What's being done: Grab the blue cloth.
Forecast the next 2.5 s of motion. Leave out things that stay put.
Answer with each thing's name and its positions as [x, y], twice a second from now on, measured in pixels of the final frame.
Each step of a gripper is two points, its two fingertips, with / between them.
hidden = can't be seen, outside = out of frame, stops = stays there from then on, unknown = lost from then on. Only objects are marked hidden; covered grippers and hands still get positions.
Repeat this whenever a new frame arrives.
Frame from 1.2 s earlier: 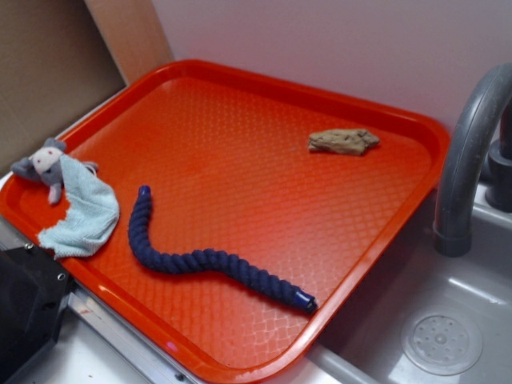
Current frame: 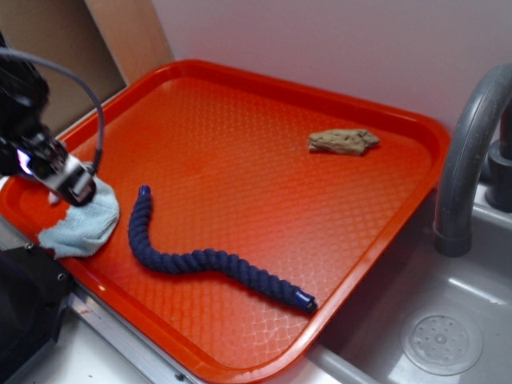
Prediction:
light blue cloth: [83, 211] [88, 214] [92, 218] [91, 220] [73, 214] [78, 108]
dark blue rope: [206, 258] [209, 258] [215, 255] [220, 253] stops
black robot gripper: [82, 198]/[30, 176] [110, 235]/[58, 204] [115, 244]/[78, 220] [110, 244]/[89, 230] [90, 236]/[70, 222] [107, 128]/[86, 117]

